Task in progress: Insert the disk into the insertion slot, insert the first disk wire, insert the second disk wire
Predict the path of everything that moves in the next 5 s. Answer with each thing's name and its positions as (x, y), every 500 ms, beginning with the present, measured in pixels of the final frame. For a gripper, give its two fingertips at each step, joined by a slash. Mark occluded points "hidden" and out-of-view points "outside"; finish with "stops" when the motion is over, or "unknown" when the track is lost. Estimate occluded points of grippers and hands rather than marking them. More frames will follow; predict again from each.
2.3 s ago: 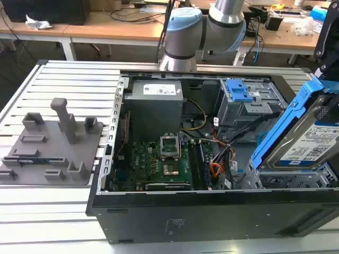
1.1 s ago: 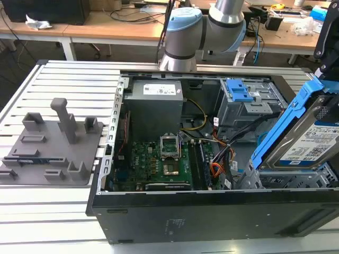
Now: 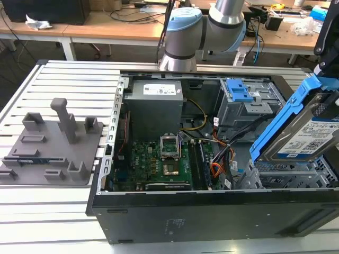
hard disk in blue caddy: (312, 120) (314, 119) (317, 118) (319, 119) (319, 119) (320, 119) (322, 117) (320, 114) (318, 114) (317, 117) (317, 119)
gripper: (309, 96)/(319, 112) (309, 95)/(319, 111) (313, 96)/(324, 111) (316, 96)/(327, 111) (316, 96)/(327, 111) (316, 96)/(327, 111) (319, 96)/(330, 111) (314, 91)/(325, 106) (311, 91)/(321, 106) (311, 95)/(321, 110) (311, 98)/(320, 113)

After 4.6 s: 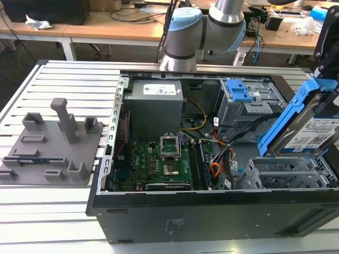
hard disk in blue caddy: (317, 117) (317, 119) (317, 120) (316, 121) (316, 123) (315, 124) (315, 126) (314, 128) (312, 131) (308, 135) (305, 140)
gripper: (311, 96)/(321, 110) (311, 98)/(320, 113) (311, 99)/(320, 113) (310, 100)/(320, 114) (310, 101)/(319, 116) (310, 103)/(319, 118) (309, 105)/(319, 120) (308, 107)/(318, 122) (307, 110)/(316, 125) (305, 113)/(314, 128) (302, 117)/(311, 132)

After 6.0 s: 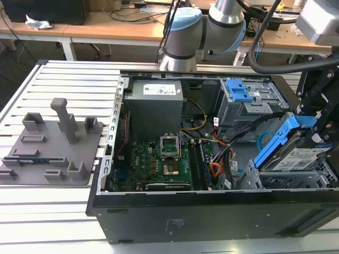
hard disk in blue caddy: (298, 148) (289, 162) (279, 177) (275, 183) stops
gripper: (295, 129)/(302, 144) (292, 130)/(301, 148) (290, 125)/(305, 153) (290, 125)/(305, 153) (290, 125)/(305, 153) (290, 125)/(305, 153) (291, 127)/(307, 155) (300, 145)/(323, 172) (305, 152)/(324, 169) (298, 140)/(315, 154) (296, 127)/(311, 138)

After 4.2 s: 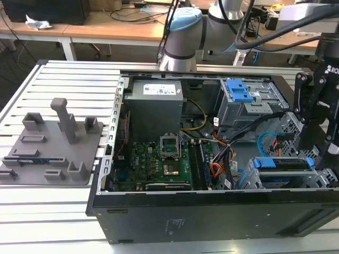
gripper: (302, 147)/(321, 163) (295, 135)/(311, 148) (299, 125)/(314, 136) (303, 119)/(317, 129) (301, 119)/(315, 128) (296, 119)/(308, 128) (292, 119)/(303, 128) (290, 122)/(301, 131) (287, 123)/(298, 132) (287, 124)/(296, 133) (285, 125)/(294, 134)

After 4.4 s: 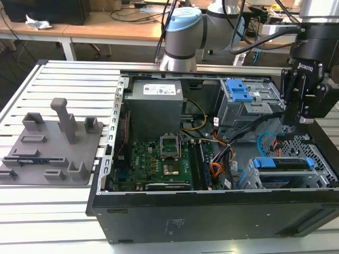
gripper: (287, 124)/(297, 132) (285, 125)/(294, 134) (282, 127)/(291, 137) (281, 128)/(290, 136) (281, 129)/(290, 137) (281, 129)/(290, 137) (281, 129)/(289, 135) (281, 130)/(288, 136) (282, 133)/(286, 135) stops

